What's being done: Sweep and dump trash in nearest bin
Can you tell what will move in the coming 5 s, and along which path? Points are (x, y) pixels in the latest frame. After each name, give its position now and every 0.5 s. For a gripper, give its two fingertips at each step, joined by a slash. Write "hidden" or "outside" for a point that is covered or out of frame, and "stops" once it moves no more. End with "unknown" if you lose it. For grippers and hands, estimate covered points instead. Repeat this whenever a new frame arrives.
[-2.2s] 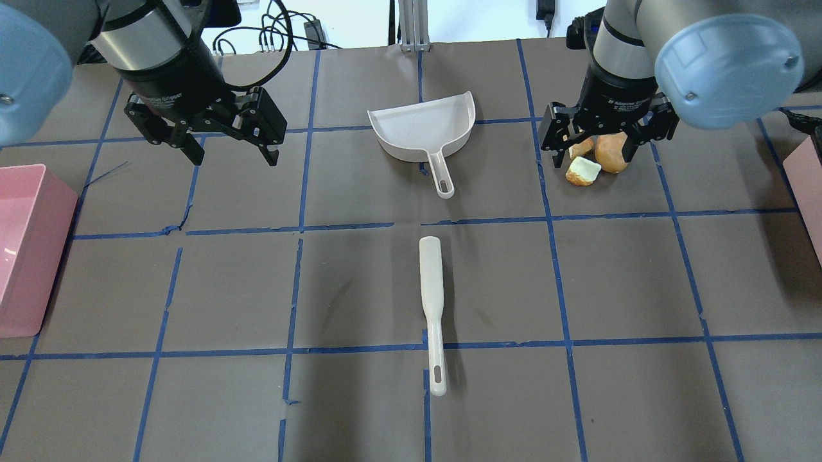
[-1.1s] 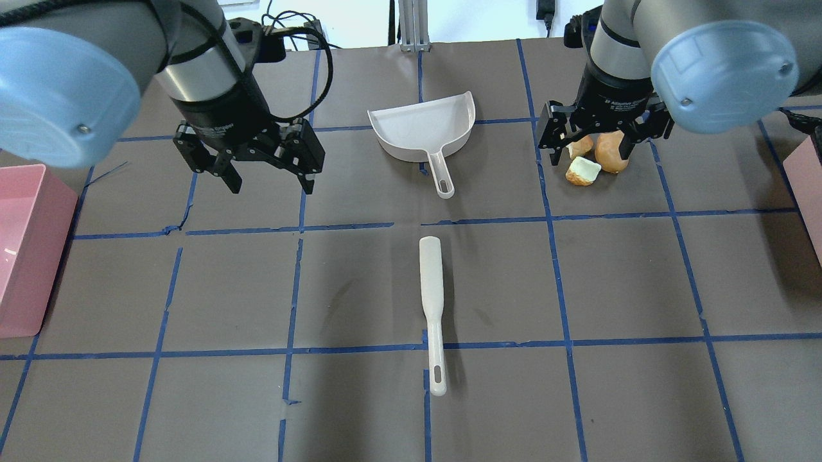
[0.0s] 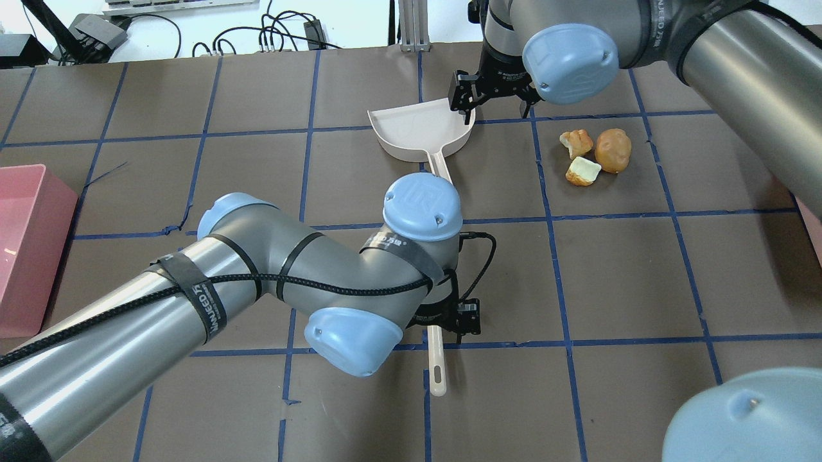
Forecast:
white dustpan: (425, 135) (425, 135) (425, 135) (425, 135) (425, 135) (425, 135) (425, 135) (417, 136) (418, 126) (444, 110) (526, 102)
white hand brush: (433, 313) (433, 313) (433, 313) (433, 314) (429, 313) (425, 312) (417, 302) (410, 290) (407, 285) stops
robot's left gripper: (399, 334)/(454, 337) (404, 358)/(453, 362) (409, 362)/(450, 366) (423, 366)/(436, 367) (424, 364)/(436, 365) (418, 365)/(430, 365) (405, 352)/(417, 352) (399, 342)/(412, 342) stops
robot's right gripper: (468, 121)/(521, 116) (441, 128)/(489, 123) (428, 154)/(472, 146) (429, 175)/(472, 166) (429, 177)/(472, 168) (429, 178)/(468, 170) (420, 180)/(455, 171) (428, 178)/(444, 174) (431, 170)/(446, 167) (457, 143)/(473, 140) (526, 122)/(543, 118)

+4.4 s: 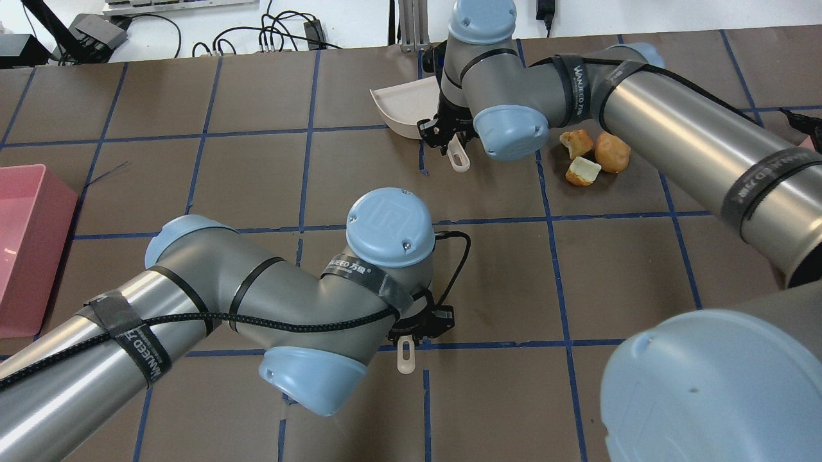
white dustpan: (425, 112) (508, 104) (591, 96) (663, 99) (703, 133) (724, 167) (718, 194) (712, 206) (707, 201) (702, 197) (693, 194)
white hand brush: (407, 284) (408, 283) (409, 282) (420, 265) (461, 200) (497, 149) (517, 141) (538, 147) (555, 154) (572, 160) (619, 189)
round brown bread roll: (613, 150) (613, 150) (613, 150) (613, 150) (613, 150) (613, 150) (613, 150) (613, 150) (614, 151) (615, 151) (664, 168)
robot's left gripper: (399, 340)/(412, 340) (399, 340)/(412, 340) (401, 340)/(413, 340) (406, 328)/(418, 327) (446, 259)/(458, 258) (486, 206)/(498, 205) (503, 196)/(514, 196) (526, 198)/(537, 199) (538, 202)/(548, 203) (549, 210)/(559, 212) (581, 235)/(592, 238)
robot's right gripper: (446, 150)/(462, 147) (509, 123)/(526, 120) (603, 127)/(621, 122) (725, 140)/(743, 133) (788, 175)/(804, 167) (813, 211)/outside (814, 233)/(820, 222) (805, 239)/(809, 227) (801, 232)/(803, 219) (790, 223)/(792, 210) (779, 217)/(780, 204)

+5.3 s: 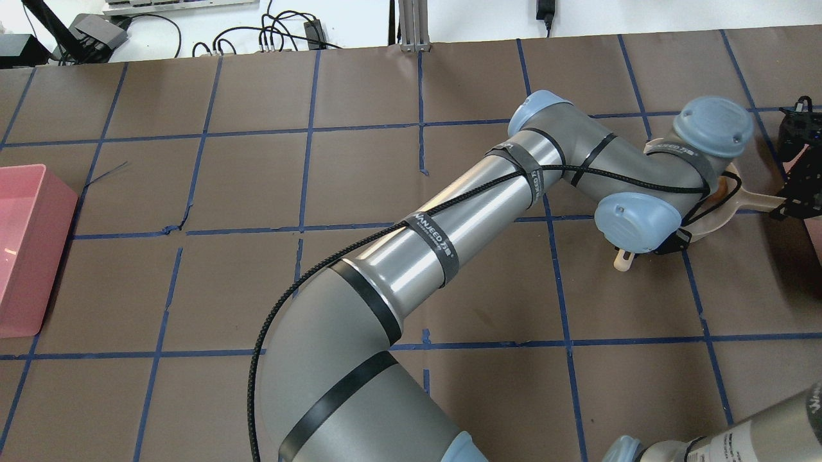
white dustpan: (692, 194) (691, 189) (688, 178) (705, 155) (722, 132) (737, 110) hidden hidden hidden hidden hidden
white hand brush: (664, 207) (668, 215) (654, 216) (571, 217) (488, 217) (410, 220) (413, 241) (417, 263) (420, 284) (421, 287) (424, 290)
round brown bread roll: (713, 186) hidden hidden hidden hidden (760, 104) hidden hidden hidden hidden hidden
robot's left gripper: (617, 247)/(628, 252) (622, 255)/(633, 260) (613, 257)/(624, 263) (568, 227)/(579, 232) (476, 214)/(488, 218) (398, 276)/(410, 278) (395, 309)/(407, 309) (406, 334)/(418, 334) (415, 338)/(427, 337) stops
robot's right gripper: (777, 217)/(779, 204) (772, 215)/(774, 202) (764, 204)/(766, 191) (771, 182)/(774, 168) (779, 162)/(784, 148) (820, 161)/outside outside outside outside outside outside

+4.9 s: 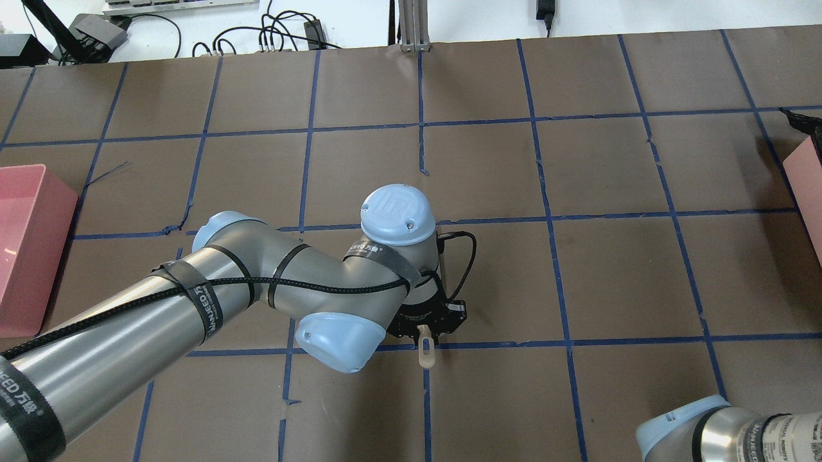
robot's left gripper: (420, 341)/(432, 340) (419, 344)/(431, 343) (419, 344)/(431, 343) (418, 345)/(430, 344) (413, 348)/(431, 347) (407, 344)/(439, 342) (387, 306)/(440, 306) (335, 233)/(389, 233) (279, 170)/(339, 167) (238, 147)/(300, 145) (207, 141)/(272, 143)

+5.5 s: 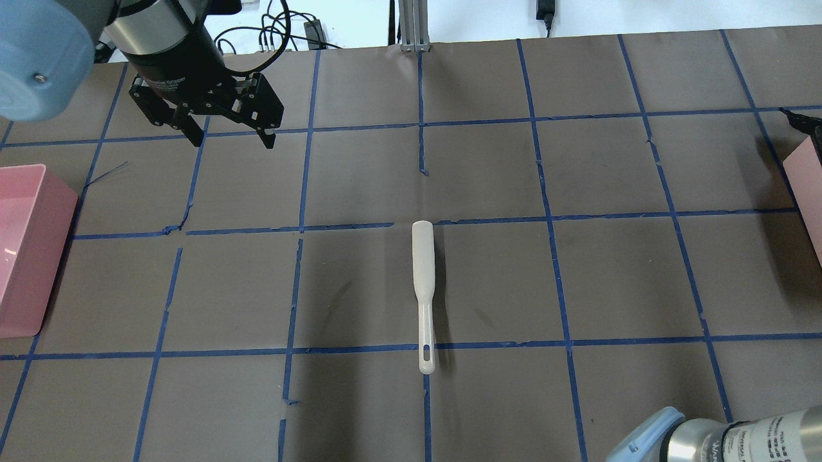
white dustpan: hidden hidden hidden hidden hidden (738, 72) (652, 80) (541, 90) (465, 112) (417, 137) (408, 141)
robot's right gripper: outside outside outside outside outside outside (683, 109)/(698, 106) (565, 124)/(581, 123) (476, 145)/(492, 145) (426, 174)/(442, 172) (417, 178)/(433, 176)

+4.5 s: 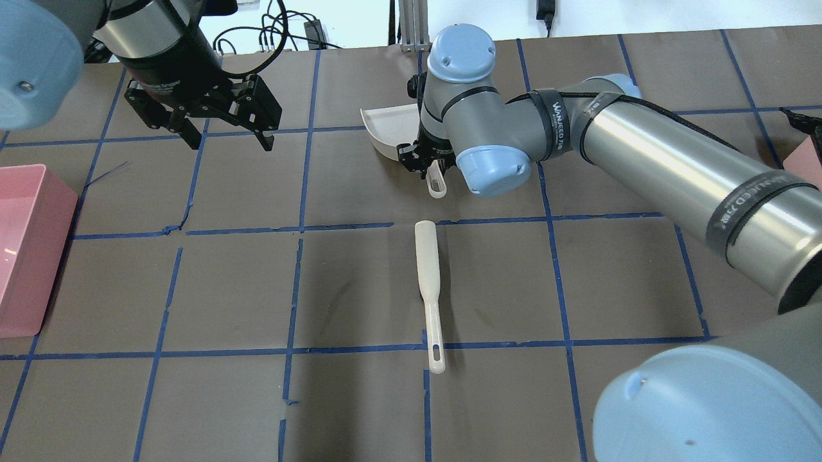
robot's right gripper: (425, 174)/(441, 173) (417, 178)/(433, 176) (413, 180)/(429, 178) (410, 180)/(428, 178) (400, 164)/(443, 160) (446, 113)/(496, 112) (540, 99)/(597, 104) (561, 108)/(621, 113) (566, 110)/(627, 115) (562, 111)/(624, 115) (540, 117)/(602, 119)

